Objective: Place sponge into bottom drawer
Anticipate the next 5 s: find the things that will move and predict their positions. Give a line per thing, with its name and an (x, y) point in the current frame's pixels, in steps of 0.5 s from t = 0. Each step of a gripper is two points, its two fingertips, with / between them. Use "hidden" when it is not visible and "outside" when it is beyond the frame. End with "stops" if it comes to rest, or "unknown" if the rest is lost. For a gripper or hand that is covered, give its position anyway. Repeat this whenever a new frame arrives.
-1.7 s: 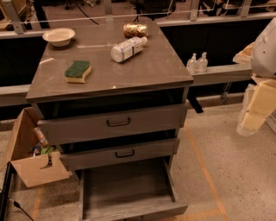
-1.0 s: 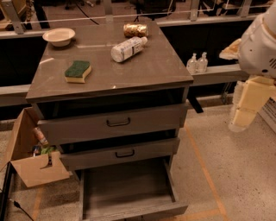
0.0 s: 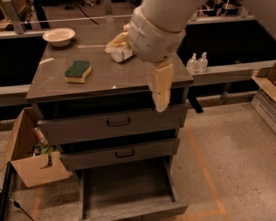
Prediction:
robot gripper: (106, 50)/(160, 110) (103, 49)/(161, 108) (96, 46)/(158, 97) (88, 42)/(153, 82) (78, 43)/(143, 70) (77, 43)/(139, 65) (76, 43)/(135, 62) (74, 42)/(131, 56) (64, 42)/(123, 56) (55, 44)/(114, 60) (53, 49)/(105, 63)

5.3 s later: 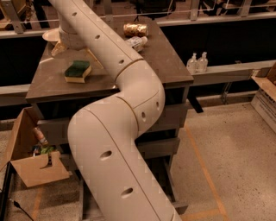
green and yellow sponge: (78, 72) (78, 72) (78, 72) (78, 72) (78, 72) (79, 71) (79, 71) (81, 70) (86, 65) (101, 44) (117, 31)
robot gripper: (53, 55)/(103, 68) (56, 63)/(102, 73) (64, 73)/(100, 76) (65, 73)/(100, 76) (65, 73)/(100, 76) (66, 73)/(98, 76) (67, 73)/(97, 76) (70, 71)/(92, 74) (76, 66)/(96, 70) (91, 45)/(114, 51) (107, 28)/(131, 42)

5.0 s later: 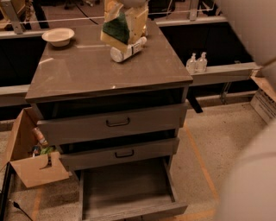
green and yellow sponge: (117, 31) (118, 43) (114, 80) (119, 127) (124, 159) (129, 184) (132, 196) (129, 188) (130, 186) stops
robot gripper: (107, 28)/(131, 42) (107, 37)/(132, 59) (103, 71)/(128, 97) (111, 117)/(133, 140) (117, 147)/(134, 172) (123, 170)/(134, 198) (127, 182)/(133, 208) (126, 176)/(130, 200) (127, 174)/(130, 197) (128, 173)/(129, 196) (129, 174)/(129, 195)

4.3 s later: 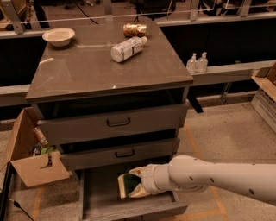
green and yellow sponge: (130, 185) (130, 185) (129, 185) (130, 185) (130, 186) (130, 187) (131, 187) (131, 187) (130, 187) (129, 193) (128, 195)
robot gripper: (128, 173)/(129, 196) (128, 174)/(129, 195) (129, 175)/(129, 195) (129, 176)/(129, 195) (131, 177)/(130, 195) (132, 178)/(130, 196) (133, 179)/(131, 196) (133, 179)/(132, 195) (132, 179)/(130, 196) (135, 174)/(129, 203) (139, 174)/(134, 194)

